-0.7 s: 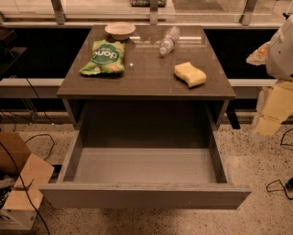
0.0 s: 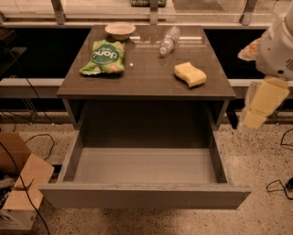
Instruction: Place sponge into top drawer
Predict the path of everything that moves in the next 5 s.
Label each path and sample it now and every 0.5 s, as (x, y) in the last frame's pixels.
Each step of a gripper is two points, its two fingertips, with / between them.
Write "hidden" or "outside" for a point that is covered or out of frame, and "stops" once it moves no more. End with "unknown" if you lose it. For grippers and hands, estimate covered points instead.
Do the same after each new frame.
yellow sponge: (190, 75) (190, 75) (190, 75) (190, 75) (190, 75) (190, 75) (190, 75) (190, 75) (189, 74) (186, 72) (171, 75)
robot gripper: (245, 130)/(239, 56) (224, 115)/(221, 53) (203, 100)/(204, 50) (187, 91)/(192, 50) (181, 95)/(192, 56) (180, 93)/(193, 59) (178, 91)/(195, 62) (178, 88)/(195, 65) (182, 84)/(193, 67) (182, 80)/(189, 66) (168, 84)/(175, 67)

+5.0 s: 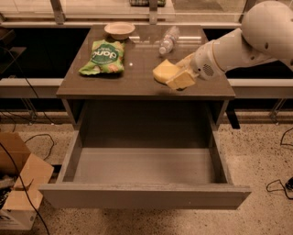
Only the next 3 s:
yellow sponge: (171, 75) (152, 100) (144, 118) (141, 133) (138, 147) (142, 150) (141, 151)
robot gripper: (168, 84)/(175, 67) (149, 111)/(156, 90) (141, 129)/(148, 108) (138, 142)/(145, 124) (136, 156)/(142, 140) (138, 159)/(146, 144) (136, 163)/(146, 143)

